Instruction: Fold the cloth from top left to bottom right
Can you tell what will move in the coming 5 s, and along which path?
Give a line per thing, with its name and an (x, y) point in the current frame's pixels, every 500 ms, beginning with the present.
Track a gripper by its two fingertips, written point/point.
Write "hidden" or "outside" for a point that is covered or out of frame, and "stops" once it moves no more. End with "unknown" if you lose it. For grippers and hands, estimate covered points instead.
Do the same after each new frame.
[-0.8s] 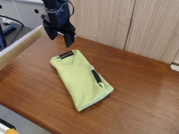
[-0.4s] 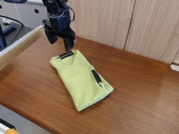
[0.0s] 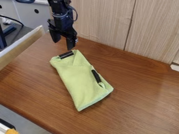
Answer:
green cloth with black tape: (81, 79) (81, 79) (81, 79) (80, 78) (79, 77) (76, 73) (80, 74) (83, 85) (84, 90) (85, 93) (85, 92)
black robot gripper: (56, 42)/(70, 50) (56, 48)/(68, 55) (55, 53)/(65, 60) (57, 55)/(62, 59) (56, 55)/(60, 59) (56, 49)/(60, 52) (67, 52)/(70, 55) (72, 69)/(74, 73) (77, 84)/(79, 88) (80, 94)/(82, 97) (79, 93)/(84, 101)

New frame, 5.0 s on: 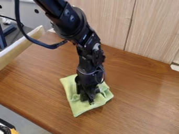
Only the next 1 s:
black robot gripper: (79, 93)/(84, 101) (76, 82)/(83, 94) (74, 71)/(83, 87)

